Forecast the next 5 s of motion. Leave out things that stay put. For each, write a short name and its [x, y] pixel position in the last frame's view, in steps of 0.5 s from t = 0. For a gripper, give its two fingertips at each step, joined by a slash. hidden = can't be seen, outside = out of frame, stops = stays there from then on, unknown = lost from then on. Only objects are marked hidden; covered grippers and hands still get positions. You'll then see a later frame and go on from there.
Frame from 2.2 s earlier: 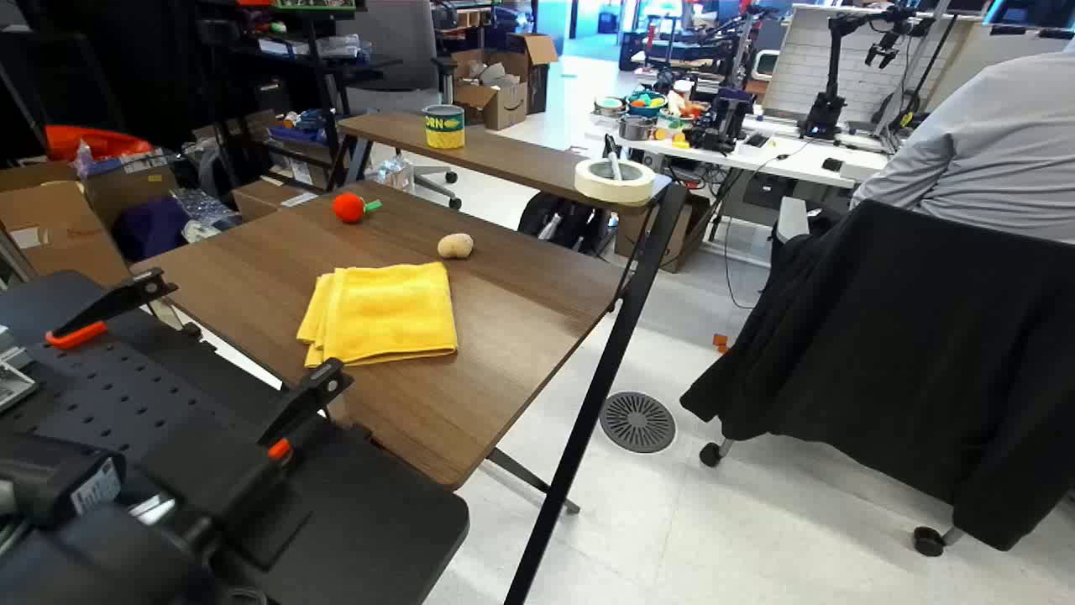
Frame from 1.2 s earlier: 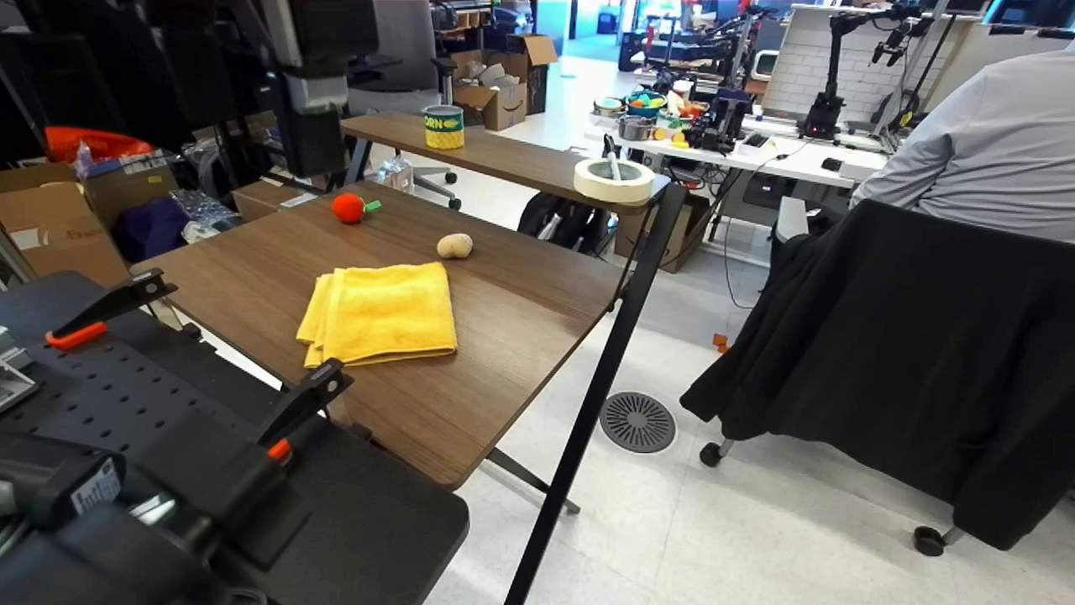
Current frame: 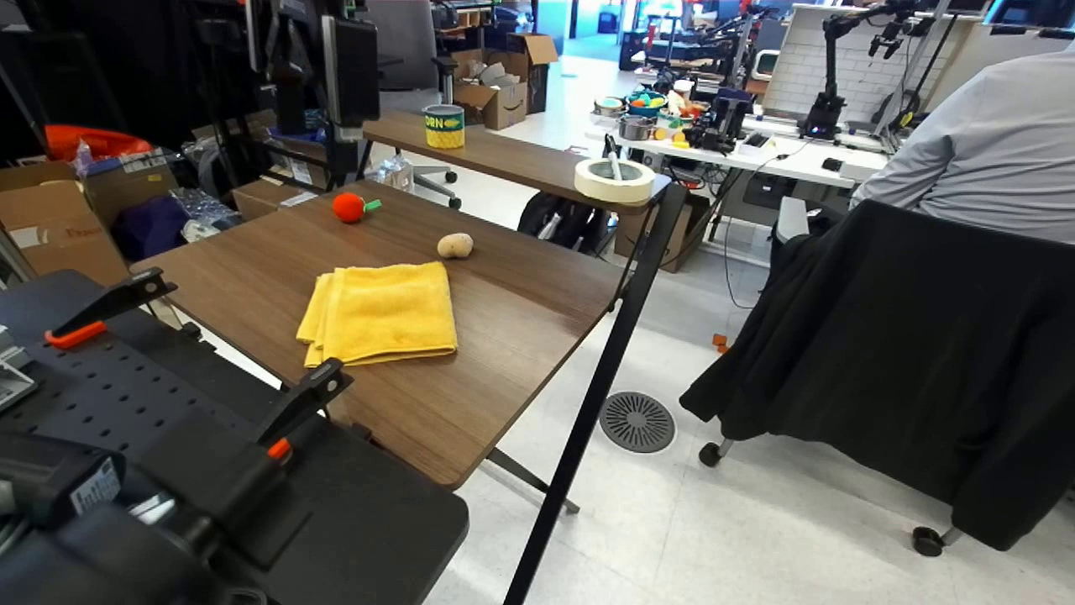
yellow folded cloth: [380, 314] [380, 314] [380, 314] [394, 313] [417, 311] [440, 310] [457, 301] [472, 290] [470, 301] [444, 333] [427, 330]
gripper: [342, 167]/[295, 134] [408, 231]/[372, 197] [410, 234]/[374, 200] [393, 303]/[360, 273] [400, 336]/[368, 306] [436, 338]/[408, 306] [513, 356]/[495, 318] [519, 318]/[509, 279] [471, 338]/[459, 306] [432, 362]/[422, 342] [447, 364]/[423, 344]

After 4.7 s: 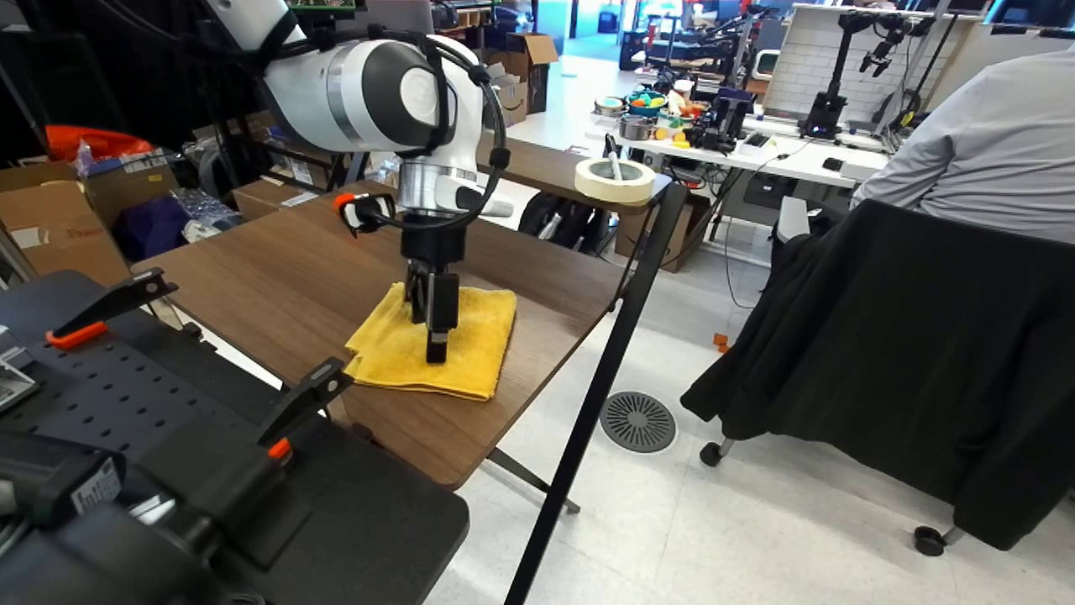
yellow folded cloth: [433, 341] [422, 321] [353, 299] [347, 297] [301, 285] [246, 265] [245, 261] [292, 270] [339, 280] [311, 292] [326, 312]
red plush tomato with green stem: [351, 207] [351, 207] [351, 207] [351, 207] [351, 207] [351, 207] [356, 206] [365, 205] [374, 204] [378, 200] [383, 198]
beige toy potato: hidden hidden [418, 240] [420, 243] [420, 244] [420, 244] [428, 245] [442, 247] [456, 250] stops
gripper: [436, 361]/[420, 343] [441, 352]/[414, 331] [368, 330]/[333, 308] [372, 329]/[337, 306] [340, 320]/[301, 299] [254, 294]/[209, 283] [297, 273]/[260, 258] [377, 291]/[347, 271] [397, 314]/[367, 294] [308, 324]/[270, 307] [344, 347]/[316, 327]

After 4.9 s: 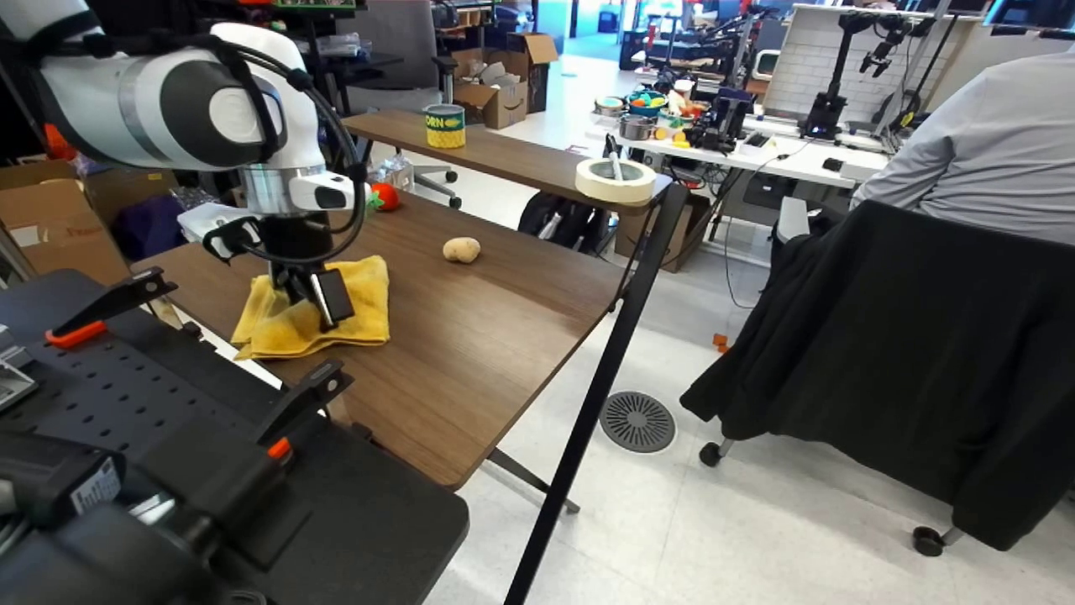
yellow folded cloth: [314, 308] [405, 344] [482, 380] [520, 356] [537, 336] [529, 318] [413, 293] [266, 278] [242, 272] [262, 279] [286, 291]
beige toy potato: [460, 250] [460, 250] hidden hidden hidden hidden [445, 244] [431, 241] stops
gripper: [333, 343]/[303, 324] [410, 385]/[394, 353] [470, 423]/[470, 378] [512, 399]/[516, 352] [525, 377]/[528, 329] [529, 361]/[517, 315] [423, 331]/[402, 294] [286, 317]/[256, 291] [224, 300]/[194, 283] [319, 314]/[293, 294] [296, 276]/[257, 256]

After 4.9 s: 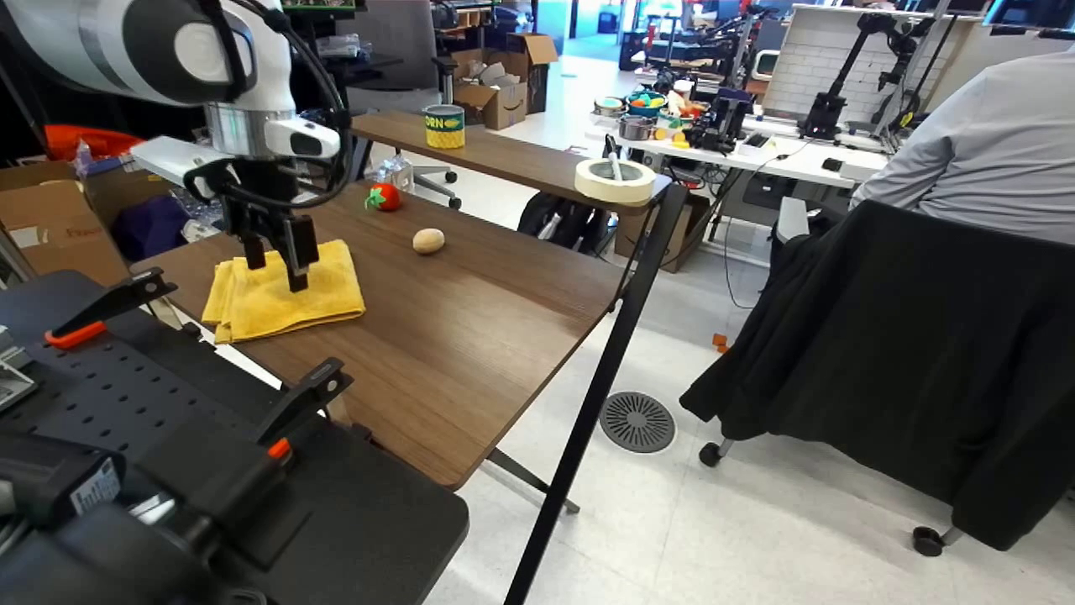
gripper: [301, 290]/[262, 270] [288, 206]/[248, 184] [298, 207]/[259, 185] [362, 174]/[329, 150] [394, 174]/[369, 151] [397, 175]/[371, 153] [390, 202]/[364, 179] [396, 206]/[369, 183] [395, 195]/[365, 172] [398, 201]/[380, 187] [388, 198]/[380, 191]

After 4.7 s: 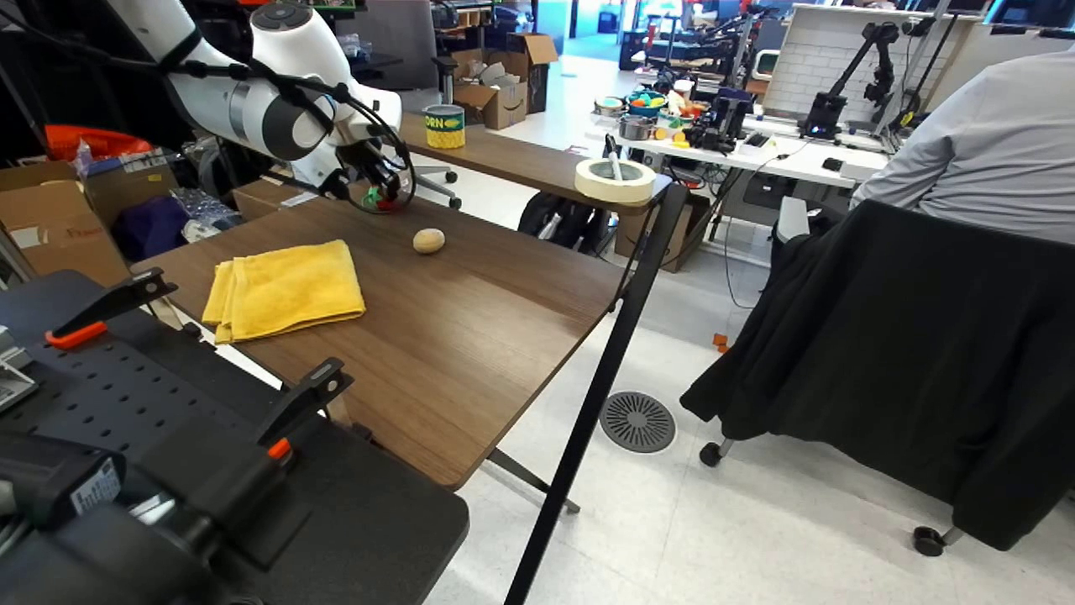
red plush tomato with green stem: [383, 198] [414, 192] [445, 186] [465, 230] [525, 256] [553, 259] [550, 267] stops
gripper: [393, 199]/[381, 188] [399, 201]/[391, 195] [452, 182]/[445, 178] [472, 225]/[467, 223] [534, 264]/[532, 257] [567, 262]/[567, 255] [556, 270]/[559, 255] [533, 269]/[531, 244] [488, 229]/[471, 210] [441, 212]/[415, 196] [443, 232]/[414, 218]

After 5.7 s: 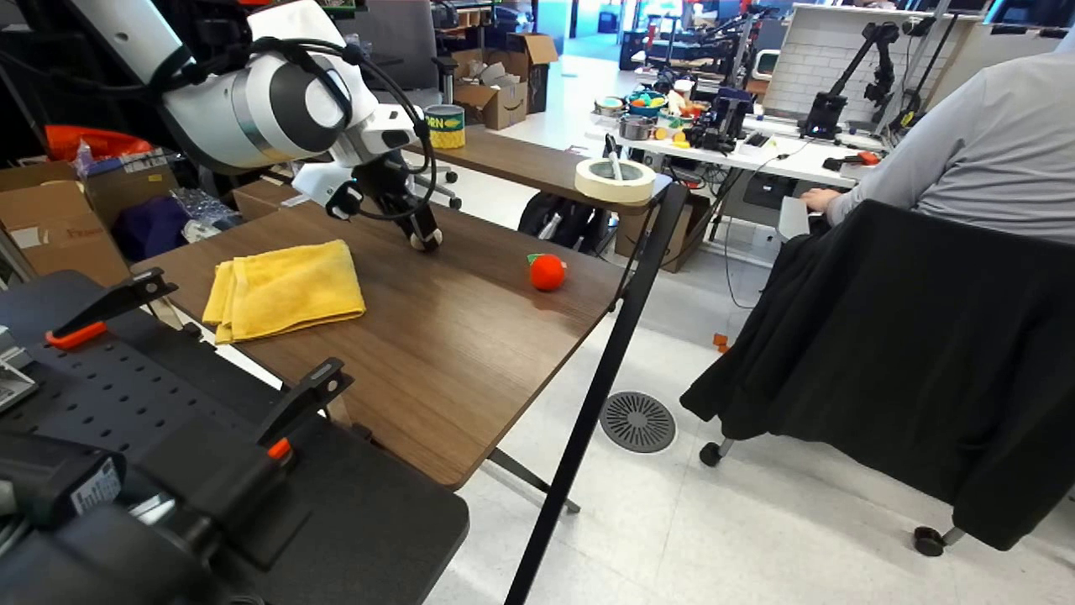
beige toy potato: [427, 240] [394, 209] [361, 179] [341, 170] [344, 198] stops
gripper: [433, 248]/[417, 239] [401, 210]/[395, 207] [333, 148]/[326, 144] [344, 182]/[338, 179] [349, 209]/[338, 202] [344, 187]/[313, 171] [318, 147]/[277, 130] [296, 179]/[254, 162] [299, 211]/[266, 189] [326, 289]/[302, 266] [331, 292]/[307, 269]

